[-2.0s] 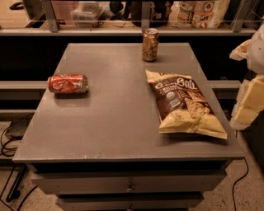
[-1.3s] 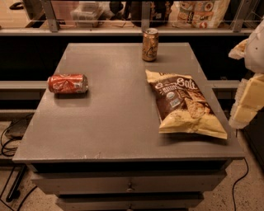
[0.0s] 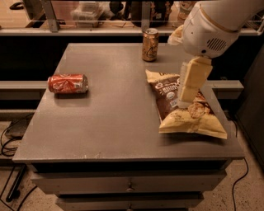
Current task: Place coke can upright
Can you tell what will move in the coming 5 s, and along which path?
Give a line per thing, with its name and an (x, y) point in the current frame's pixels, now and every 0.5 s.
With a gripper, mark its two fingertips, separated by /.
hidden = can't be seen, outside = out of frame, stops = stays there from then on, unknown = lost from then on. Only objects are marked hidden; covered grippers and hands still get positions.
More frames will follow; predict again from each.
robot gripper: (183, 105)/(170, 42) (162, 101)/(147, 42) (134, 94)/(118, 41) (115, 92)/(98, 40) (103, 89)/(85, 40) (92, 88)/(74, 39) (82, 85)/(64, 38) (73, 87)/(57, 42) (69, 93)/(57, 49) (72, 98)/(59, 56) (71, 102)/(60, 61)

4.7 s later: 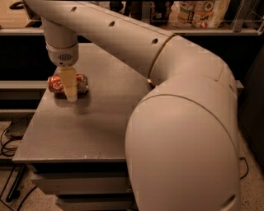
red coke can: (68, 84) (68, 84) (68, 83) (69, 83) (69, 80) (70, 77) (71, 75) (72, 74) (74, 74) (75, 75) (76, 77)
robot gripper: (73, 100)/(60, 59) (70, 103)/(60, 63) (70, 102)/(62, 68) (70, 98)/(65, 73) (70, 94)/(66, 72) (70, 91)/(66, 68) (70, 89)/(65, 64) (69, 88)/(65, 61) (69, 88)/(67, 61) (70, 89)/(70, 62) (71, 89)/(72, 63)

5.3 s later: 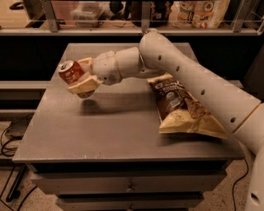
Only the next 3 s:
red coke can: (77, 79) (77, 82) (77, 84) (76, 85) (75, 85) (67, 89) (45, 101)
robot gripper: (70, 91)/(73, 65) (70, 93)/(74, 67) (69, 95)/(74, 70) (68, 96)/(73, 70) (69, 100)/(73, 70) (71, 107)/(75, 69) (72, 113)/(78, 66)

